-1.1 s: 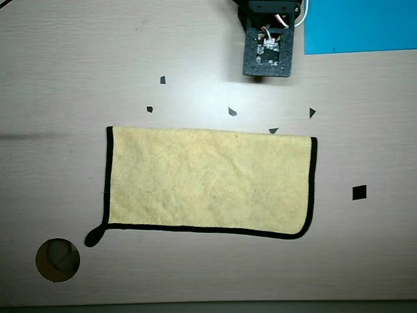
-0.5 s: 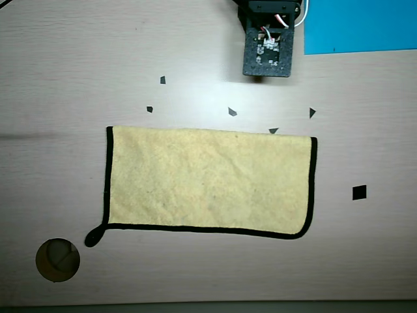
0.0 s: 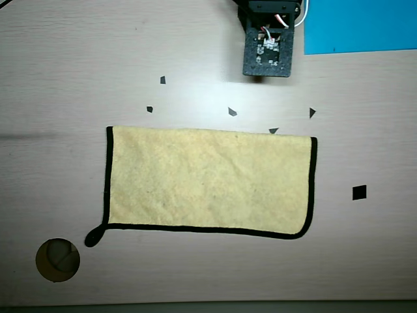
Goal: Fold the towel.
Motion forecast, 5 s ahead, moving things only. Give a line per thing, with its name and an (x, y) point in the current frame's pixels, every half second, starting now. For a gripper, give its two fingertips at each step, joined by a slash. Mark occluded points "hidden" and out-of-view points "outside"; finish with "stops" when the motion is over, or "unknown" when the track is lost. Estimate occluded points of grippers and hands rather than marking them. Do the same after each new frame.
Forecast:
yellow towel with black trim: (210, 181) (210, 181) (210, 181) (210, 181) (210, 181) (210, 181) (210, 181) (211, 183) (213, 187) (229, 187) (249, 187)
gripper: (253, 36)/(253, 36) (253, 36)/(253, 36) (253, 36)/(253, 36) (205, 54)/(207, 57) (158, 89)/(153, 106) (147, 117)/(141, 131) (145, 133)/(141, 144) (139, 146)/(138, 152) (142, 168)/(142, 168) (176, 188)/(176, 188) (256, 194)/(256, 194)

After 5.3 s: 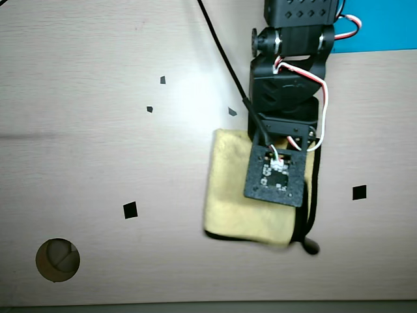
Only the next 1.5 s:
gripper: (271, 175)/(271, 175) (270, 160)/(275, 161) (289, 144)/(316, 144) (272, 117)/(295, 123)

